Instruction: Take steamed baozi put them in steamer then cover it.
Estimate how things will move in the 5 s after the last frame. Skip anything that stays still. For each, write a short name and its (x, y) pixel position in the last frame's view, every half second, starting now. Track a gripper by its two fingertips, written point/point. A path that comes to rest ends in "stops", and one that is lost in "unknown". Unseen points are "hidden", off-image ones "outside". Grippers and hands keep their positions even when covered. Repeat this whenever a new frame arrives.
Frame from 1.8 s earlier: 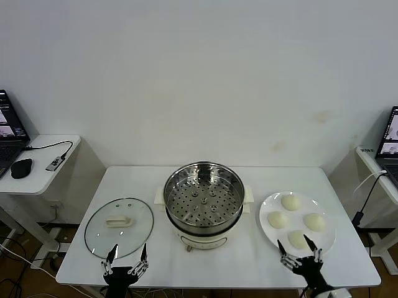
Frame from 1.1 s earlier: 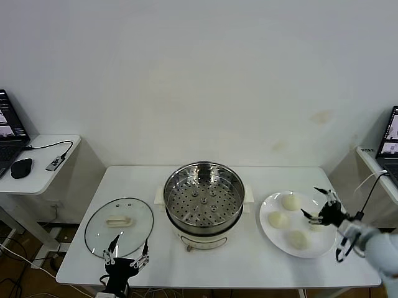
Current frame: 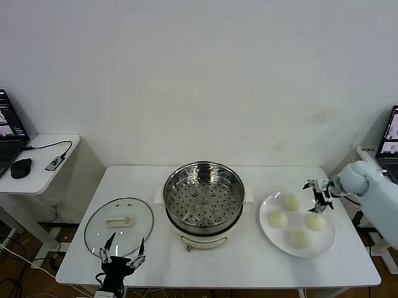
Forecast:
white baozi: (291, 202) (291, 202) (290, 201) (292, 196) (289, 175) (247, 156) (211, 171) (201, 176) stops
robot's left gripper: (117, 232)/(145, 237) (116, 231)/(144, 237) (117, 231)/(145, 237) (117, 231)/(145, 237) (115, 228)/(143, 233) (110, 229)/(139, 231) (107, 229)/(136, 229) (107, 226)/(136, 227) (107, 226)/(136, 227) (108, 223)/(137, 224) (108, 222)/(137, 224)
robot's right gripper: (299, 191)/(304, 212) (292, 192)/(296, 212) (290, 194)/(293, 208) (292, 190)/(295, 202) (278, 159)/(281, 173) (228, 154)/(235, 168) (201, 170)/(212, 179) (193, 175)/(206, 182) (193, 169)/(213, 180) (240, 157)/(254, 178) (284, 180)/(293, 204)

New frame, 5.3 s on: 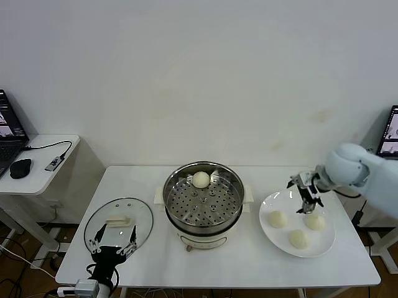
white baozi: (278, 219) (278, 219) (277, 219) (275, 207) (273, 187) (262, 168) (223, 173) (189, 191) (184, 195) stops
robot's left gripper: (107, 223)/(136, 225) (103, 223)/(133, 225) (104, 223)/(133, 225) (104, 223)/(133, 225) (106, 221)/(135, 223) (105, 218)/(134, 221) (99, 218)/(129, 220) (97, 218)/(127, 219) (98, 217)/(128, 219) (101, 216)/(131, 218) (104, 216)/(133, 219)
robot's right gripper: (289, 195)/(296, 218) (282, 205)/(288, 227) (274, 209)/(279, 228) (276, 212)/(279, 223) (281, 189)/(283, 201) (249, 158)/(251, 172) (204, 174)/(206, 188) (184, 187)/(186, 201) (184, 180)/(186, 201) (227, 171)/(234, 193) (283, 191)/(292, 215)

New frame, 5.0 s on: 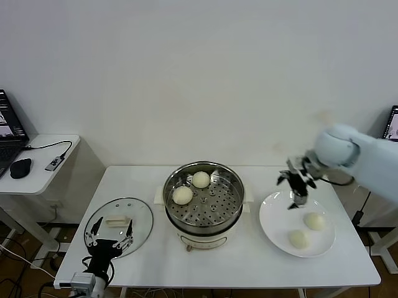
white baozi: (299, 239) (299, 239) (299, 239) (299, 239) (297, 226) (293, 196) (259, 193) (218, 197) (199, 204) (197, 210) (197, 210)
robot's right gripper: (283, 191)/(292, 215) (299, 218)/(309, 241) (300, 228)/(309, 251) (298, 230)/(304, 250) (298, 227)/(303, 243) (292, 188)/(295, 204) (240, 164)/(245, 180) (200, 188)/(212, 202) (191, 205)/(207, 213) (192, 198)/(215, 208) (238, 168)/(253, 188)

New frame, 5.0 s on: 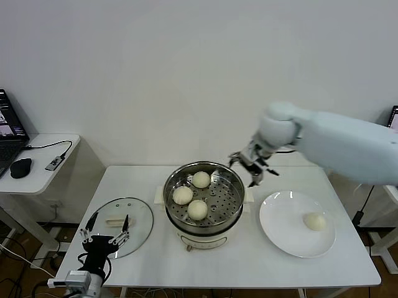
white baozi: (315, 222) (315, 222) (315, 222) (315, 222) (315, 218) (315, 209) (278, 198) (242, 187) (219, 184) (219, 193) (220, 193)
robot's right gripper: (238, 168)/(253, 188) (295, 184)/(304, 207) (318, 207)/(325, 229) (317, 210)/(321, 232) (313, 212)/(316, 229) (314, 201)/(315, 217) (283, 167)/(284, 184) (234, 165)/(233, 182) (220, 181)/(219, 198) (221, 184)/(220, 204) (224, 172)/(223, 195)

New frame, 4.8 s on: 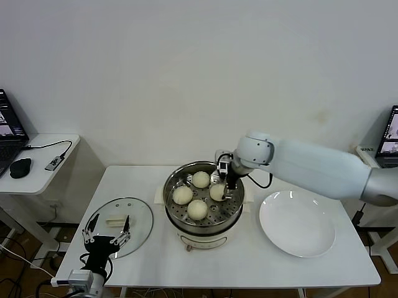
glass lid with cream handle: (119, 228) (119, 228) (119, 228) (119, 228) (119, 228) (119, 228) (119, 228) (117, 227) (115, 227) (110, 218) (102, 204)
robot's left gripper: (100, 213)/(130, 215) (102, 213)/(132, 215) (105, 215)/(134, 217) (101, 215)/(130, 219) (108, 211)/(124, 225) (114, 209)/(119, 225) (116, 201)/(118, 216) (117, 200)/(119, 212) (120, 206)/(121, 209) (109, 200)/(110, 201) (102, 178)/(103, 180)
robot's right gripper: (222, 177)/(222, 199) (232, 165)/(226, 188) (246, 157)/(231, 177) (295, 172)/(271, 182) (353, 203)/(324, 204) (368, 226)/(338, 222) (365, 237)/(335, 233) (360, 239)/(330, 235) (356, 236)/(327, 234) (350, 234)/(321, 233) (344, 232)/(315, 232)

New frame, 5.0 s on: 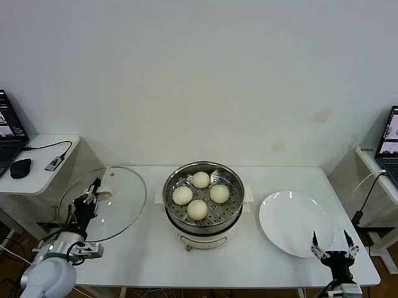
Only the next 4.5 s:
glass lid with cream handle: (102, 204) (141, 193) (176, 187) (198, 190) (203, 193) stops
robot's left gripper: (102, 178)/(103, 180) (138, 163)/(139, 164) (178, 161)/(179, 162) (201, 164)/(201, 166) (207, 165)/(207, 167) (207, 169)/(207, 170) (205, 165)/(206, 174) (196, 168)/(201, 187) (154, 190)/(178, 207) (114, 231)/(144, 235)
robot's right gripper: (344, 232)/(315, 232) (336, 229)/(308, 229) (325, 228)/(299, 229) (323, 228)/(297, 230) (322, 228)/(296, 230) (320, 228)/(294, 230) (319, 229)/(293, 231) (317, 231)/(292, 233) (314, 230)/(288, 233) (305, 241)/(280, 246)

